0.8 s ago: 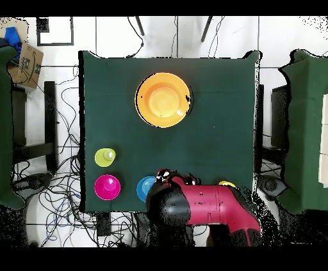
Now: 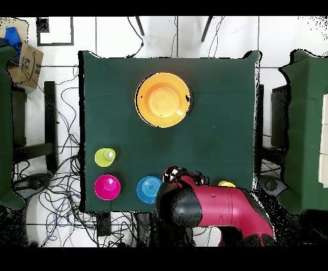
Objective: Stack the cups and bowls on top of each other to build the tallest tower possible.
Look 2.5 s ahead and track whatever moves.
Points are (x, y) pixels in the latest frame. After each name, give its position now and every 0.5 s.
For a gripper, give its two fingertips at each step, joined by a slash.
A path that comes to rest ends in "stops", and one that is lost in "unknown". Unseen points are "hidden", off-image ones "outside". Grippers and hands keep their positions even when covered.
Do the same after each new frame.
gripper: (180, 168)/(191, 172) (178, 166)/(189, 170) (178, 168)/(189, 171) (178, 168)/(189, 172) (177, 168)/(188, 170) (173, 165)/(183, 166)

